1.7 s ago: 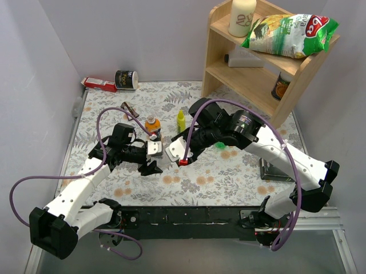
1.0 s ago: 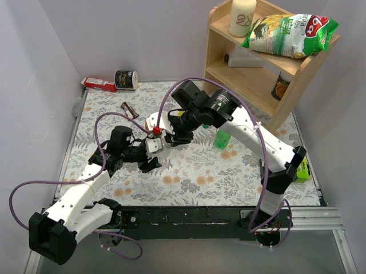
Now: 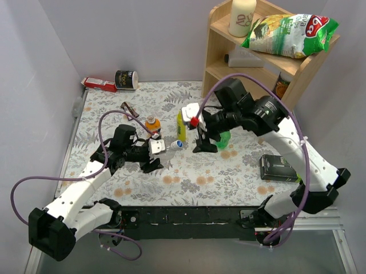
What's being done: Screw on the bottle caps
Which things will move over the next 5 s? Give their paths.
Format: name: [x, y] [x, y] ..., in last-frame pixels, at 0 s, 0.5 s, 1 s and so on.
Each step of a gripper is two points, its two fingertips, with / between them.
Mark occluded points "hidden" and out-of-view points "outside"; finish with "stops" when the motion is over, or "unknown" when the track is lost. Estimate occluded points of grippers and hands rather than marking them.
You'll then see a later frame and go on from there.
clear plastic bottle: [165, 154] [165, 157] [164, 155] [164, 148] [166, 154] [168, 162] [167, 162] [167, 156] [167, 149] [168, 148] [167, 145]
blue and white bottle cap: [178, 144] hidden hidden hidden [183, 156] hidden hidden hidden [179, 139] [178, 136] [176, 130]
robot's left gripper: [162, 154]/[164, 166] [163, 158]/[163, 170] [164, 157]/[164, 169] [155, 143]/[160, 154] [158, 151]/[161, 163] [160, 162]/[160, 174] [161, 162]/[161, 174] [158, 156]/[160, 168] [158, 150]/[163, 161] [168, 156]/[173, 166] [168, 154]/[173, 164]
robot's right gripper: [192, 151]/[188, 130] [184, 159]/[177, 142] [182, 153]/[179, 145] [177, 142]/[178, 137] [188, 146]/[187, 128] [188, 163]/[181, 149] [187, 160]/[182, 151] [184, 155]/[182, 148] [181, 146]/[181, 128] [184, 140]/[183, 119] [177, 149]/[174, 129]

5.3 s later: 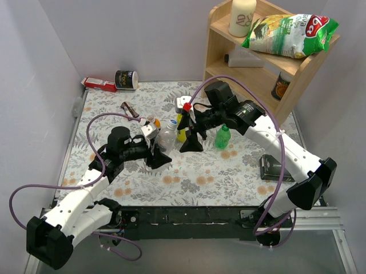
clear plastic bottle: [165, 140] [164, 142] [165, 142] [163, 140] [163, 139] [163, 142] [162, 144] [161, 147] [159, 151] [158, 152] [159, 148]
blue and white bottle cap: [173, 123] [174, 126] [175, 125] [172, 123] [173, 124] [175, 128] [176, 133] [176, 138] hidden hidden hidden
robot's left gripper: [167, 150]/[172, 158] [166, 152]/[170, 161] [167, 152]/[170, 161] [163, 146]/[168, 153] [165, 151]/[168, 160] [166, 151]/[169, 159] [166, 149]/[170, 157] [156, 150]/[158, 162] [155, 150]/[156, 162] [155, 150]/[156, 162] [155, 145]/[157, 157]
robot's right gripper: [179, 150]/[177, 130] [177, 134]/[179, 113] [171, 145]/[169, 124] [181, 152]/[180, 131] [174, 138]/[173, 118] [172, 144]/[170, 122] [176, 144]/[177, 123] [186, 146]/[183, 126] [179, 159]/[173, 144] [178, 152]/[174, 141] [175, 144]/[173, 136]

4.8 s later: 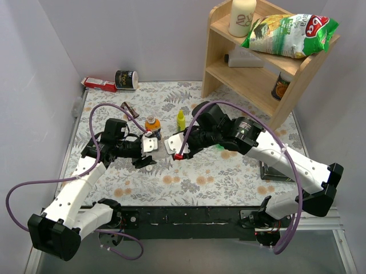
clear plastic bottle: [158, 152] [161, 141] [164, 139] [166, 136] [167, 133] [171, 105] [183, 93] [190, 97] [191, 107] stops
blue and white bottle cap: hidden [175, 132] [176, 126] [177, 121] [176, 116] [180, 82] [186, 74] hidden hidden hidden hidden
robot's left gripper: [155, 149]/[157, 161] [151, 137]/[157, 148] [160, 142]/[166, 153] [166, 143]/[170, 153] [167, 142]/[171, 152] [162, 131]/[174, 148] [141, 144]/[155, 160] [139, 149]/[152, 165] stops
robot's right gripper: [177, 149]/[174, 141] [176, 138]/[176, 133] [186, 130]/[185, 114] [177, 126]/[175, 115] [175, 123]/[174, 118] [173, 97]/[173, 92] [184, 70]/[187, 64] [188, 88]/[191, 83] [186, 97]/[189, 92] [185, 102]/[191, 93] [184, 104]/[191, 91]

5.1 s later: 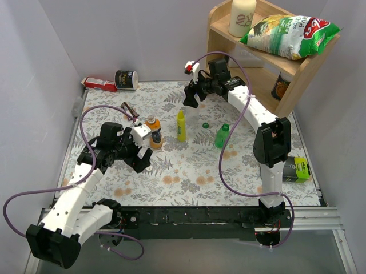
orange juice bottle: [154, 133] [154, 133] [154, 133] [152, 134] [149, 135] [150, 134] [150, 132] [140, 125] [121, 113] [104, 103] [107, 107]
robot's left gripper: [136, 149]/[150, 163] [115, 131]/[135, 138] [111, 134]/[132, 139] [121, 136]/[138, 143] [134, 132]/[147, 143] [144, 134]/[156, 145] [147, 133]/[158, 145] [150, 136]/[156, 143] [130, 124]/[139, 128] [108, 112]/[119, 113] [112, 116]/[122, 117]
robot's right gripper: [184, 103]/[191, 90] [160, 102]/[162, 85] [145, 121]/[146, 106] [145, 121]/[145, 115] [146, 115]/[144, 110] [146, 113]/[144, 108] [146, 111]/[144, 106] [148, 113]/[145, 105] [171, 96]/[169, 80] [158, 142]/[154, 132] [155, 160]/[151, 151]

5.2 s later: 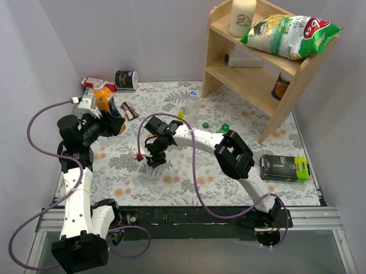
orange juice bottle: [108, 107] [110, 108] [111, 109] [111, 109] [120, 113] [141, 128] [166, 163] [169, 162] [170, 162] [170, 161] [166, 158]
white bottle cap: [149, 168] hidden hidden hidden hidden hidden [174, 136] [177, 147] [178, 151] [177, 151] hidden
robot's left gripper: [114, 117]/[123, 118] [115, 117]/[125, 118] [116, 119]/[126, 120] [117, 119]/[126, 121] [125, 119]/[133, 123] [146, 139]/[151, 148] [168, 163]/[169, 174] [171, 166]/[173, 176] [172, 165]/[173, 175] [171, 164]/[173, 175] [168, 161]/[172, 170]
robot's right gripper: [153, 167]/[147, 159] [153, 172]/[147, 163] [151, 172]/[147, 164] [150, 174]/[146, 167] [157, 167]/[154, 162] [181, 120]/[179, 112] [172, 141]/[169, 133] [178, 153]/[174, 146] [179, 156]/[175, 149] [177, 156]/[173, 149] [172, 150]/[170, 143]

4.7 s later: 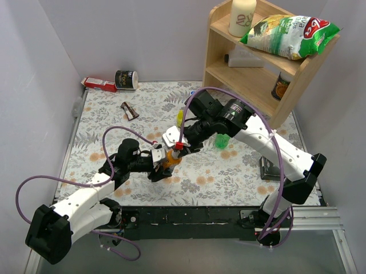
orange juice bottle: [169, 161] [165, 156] [164, 156] [164, 157] [165, 158] [166, 160] [166, 159] [166, 160] [166, 159] [166, 158] [164, 156]
white bottle cap: [176, 151] hidden hidden hidden [169, 143] hidden hidden hidden hidden hidden hidden
robot's left gripper: [170, 164]/[172, 174] [164, 159]/[170, 168] [164, 159]/[170, 166] [165, 158]/[170, 166] [167, 162]/[170, 171] [167, 164]/[170, 173] [168, 163]/[170, 173] [168, 164]/[170, 174] [168, 162]/[170, 172] [166, 161]/[169, 171] [164, 155]/[167, 165]
robot's right gripper: [177, 156]/[173, 149] [168, 146]/[168, 139] [168, 145]/[169, 136] [172, 150]/[173, 130] [176, 145]/[173, 128] [178, 158]/[171, 143] [176, 154]/[171, 143] [174, 153]/[169, 144] [175, 154]/[171, 147] [175, 153]/[172, 146] [176, 150]/[172, 143]

